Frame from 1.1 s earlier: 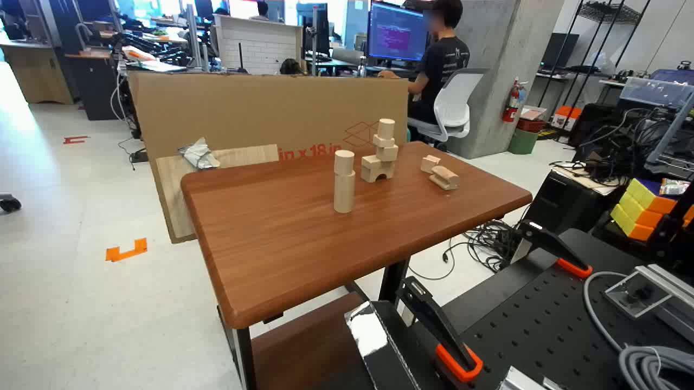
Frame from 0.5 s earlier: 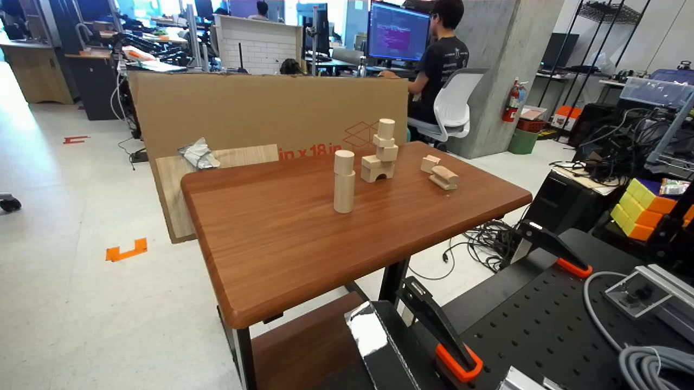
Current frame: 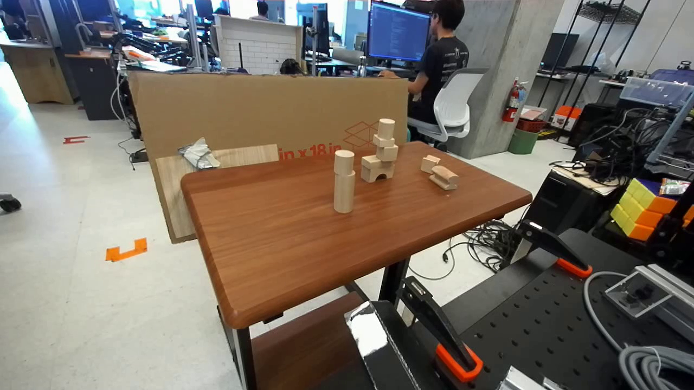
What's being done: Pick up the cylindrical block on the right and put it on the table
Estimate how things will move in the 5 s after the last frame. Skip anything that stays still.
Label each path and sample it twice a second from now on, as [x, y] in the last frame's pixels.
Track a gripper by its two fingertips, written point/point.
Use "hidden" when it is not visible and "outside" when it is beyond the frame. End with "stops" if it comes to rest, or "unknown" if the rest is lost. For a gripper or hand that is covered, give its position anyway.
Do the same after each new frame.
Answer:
gripper: outside outside [496, 9]/outside [459, 47]/[418, 39] [441, 82]/[404, 79] [433, 103]/[397, 103] [422, 113]/[386, 113] [410, 126]/[376, 129] [393, 135]/[380, 136] [392, 130]/[379, 131] [409, 124]/[397, 126]

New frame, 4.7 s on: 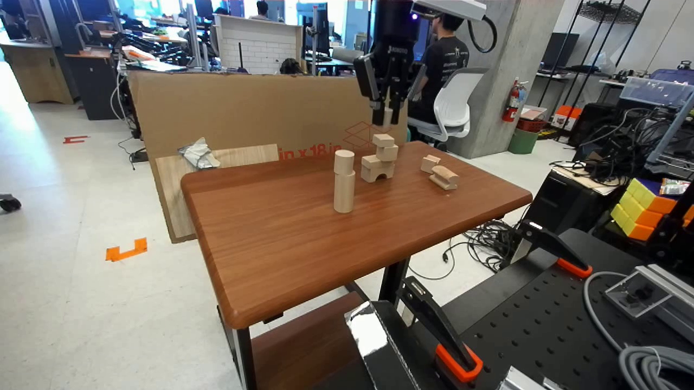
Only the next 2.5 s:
short wooden cylinder block: [384, 118] [409, 137] [412, 160] [403, 186] [400, 198] [401, 198]
gripper: [392, 124]/[380, 125] [423, 136]/[410, 139] [420, 172]/[406, 175] [406, 203]/[391, 207] [414, 203]/[393, 208] [416, 162]/[370, 170]

